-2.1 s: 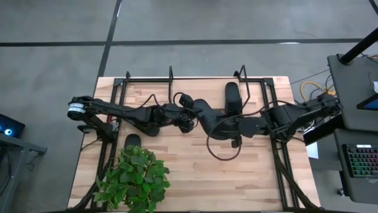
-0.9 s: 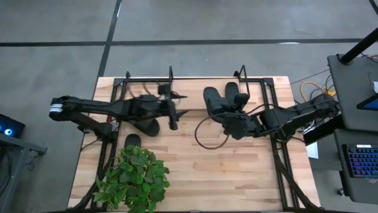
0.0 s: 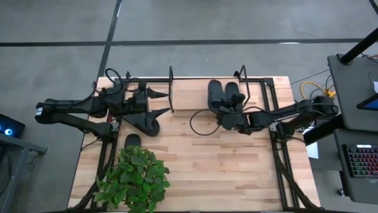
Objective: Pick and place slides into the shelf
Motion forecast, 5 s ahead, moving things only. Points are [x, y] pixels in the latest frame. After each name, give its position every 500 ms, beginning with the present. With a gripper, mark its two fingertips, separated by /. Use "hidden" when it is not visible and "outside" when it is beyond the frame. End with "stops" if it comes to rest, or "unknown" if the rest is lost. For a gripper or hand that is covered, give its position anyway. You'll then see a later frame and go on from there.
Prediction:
robot's left gripper: [168, 95]/[170, 107] [170, 96]/[171, 108] [170, 97]/[172, 109] [170, 98]/[172, 110] [170, 98]/[172, 110] [170, 98]/[172, 110] [170, 98]/[172, 110] [168, 99]/[169, 111] [159, 96]/[162, 106] [143, 103]/[149, 109] [130, 111]/[137, 117]
robot's right gripper: [221, 99]/[221, 99] [220, 100]/[220, 100] [218, 103]/[218, 103] [217, 106]/[217, 105] [218, 108]/[219, 103] [219, 110]/[220, 105] [218, 111]/[219, 105] [212, 115]/[214, 111] [219, 123]/[220, 120] [220, 127]/[220, 124] [220, 128]/[220, 125]

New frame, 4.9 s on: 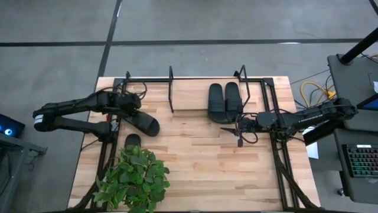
black slide sandal: [140, 121] [140, 121] [140, 121] [143, 122] [146, 117] [148, 111] [152, 104] [155, 104] [158, 104] [162, 103] [165, 103]
robot's left gripper: [133, 111]/[140, 116] [132, 116]/[139, 121] [136, 118]/[142, 122] [143, 125]/[149, 127] [148, 126]/[148, 126] [152, 117]/[152, 117] [154, 109]/[154, 109] [158, 109]/[158, 109] [160, 112]/[160, 112] [161, 113]/[161, 113] [160, 108]/[159, 113]
robot's right gripper: [220, 128]/[220, 125] [220, 128]/[220, 125] [220, 128]/[220, 125] [220, 128]/[220, 125] [220, 128]/[220, 125] [220, 126]/[220, 123] [208, 130]/[207, 122] [188, 120]/[185, 115] [179, 112]/[177, 108] [178, 111]/[177, 108] [183, 108]/[183, 107]

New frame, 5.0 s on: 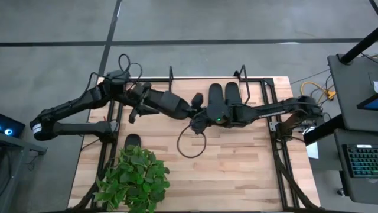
black slide sandal: [165, 103] [183, 101] [194, 100] [195, 101] [192, 91] [185, 67] [185, 62] [198, 63] [201, 64] stops
robot's left gripper: [160, 108]/[159, 113] [149, 90]/[148, 102] [165, 83]/[166, 95] [170, 83]/[170, 94] [172, 93]/[172, 95] [168, 77]/[168, 79] [171, 72]/[172, 74] [187, 74]/[188, 76] [192, 76]/[193, 78] stops
robot's right gripper: [183, 108]/[183, 107] [209, 106]/[209, 105] [216, 111]/[216, 110] [216, 111]/[216, 110] [216, 110]/[216, 109] [222, 101]/[224, 93] [223, 95]/[226, 88] [221, 82]/[225, 75] [209, 70]/[213, 64] [204, 61]/[208, 55] [207, 54]/[210, 50]

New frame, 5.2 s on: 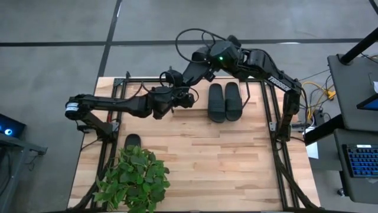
black slide sandal: [200, 66] [202, 65] [204, 64] [199, 67] [193, 80] [195, 95] [193, 101] [187, 98] [183, 93] stops
robot's left gripper: [192, 76]/[192, 78] [192, 76]/[192, 77] [186, 70]/[190, 78] [166, 74]/[170, 84] [146, 75]/[150, 86] [142, 76]/[146, 86] [146, 77]/[150, 86] stops
robot's right gripper: [211, 55]/[213, 52] [213, 53]/[213, 53] [212, 52]/[212, 52] [207, 56]/[207, 56] [195, 64]/[195, 64] [200, 84]/[200, 84] [199, 90]/[199, 90] [191, 84]/[191, 84] [187, 83]/[187, 83] [184, 84]/[184, 84] [185, 86]/[185, 84]

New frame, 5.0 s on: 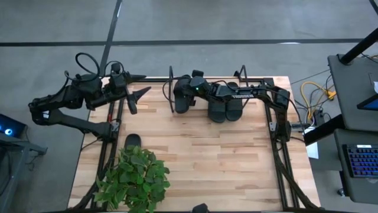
robot's left gripper: [147, 77]/[151, 86] [148, 77]/[152, 87] [148, 77]/[152, 87] [147, 77]/[152, 87] [148, 78]/[152, 87] [159, 81]/[162, 91] [187, 75]/[190, 85] [196, 73]/[198, 82] [193, 82]/[193, 90] [188, 86]/[189, 93] [184, 83]/[184, 90]
robot's right gripper: [185, 86]/[185, 84] [186, 89]/[187, 84] [185, 93]/[185, 89] [187, 92]/[186, 87] [187, 91]/[187, 85] [200, 91]/[201, 86] [223, 117]/[223, 113] [224, 129]/[224, 125] stops

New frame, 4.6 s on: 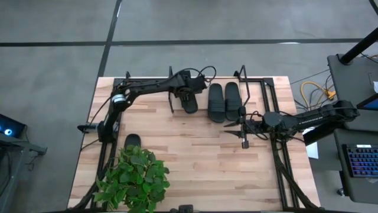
black slide sandal: [187, 93] [187, 93] [184, 90] [182, 87] [182, 87] [181, 90] stops
robot's left gripper: [186, 86]/[187, 93] [183, 83]/[184, 89] [182, 84]/[182, 84] [180, 81]/[180, 81] [180, 78]/[180, 78] [179, 82]/[179, 82] [179, 83]/[179, 84] [181, 84]/[180, 91] [186, 91]/[185, 100] [189, 103]/[190, 114] [168, 102]/[169, 113]

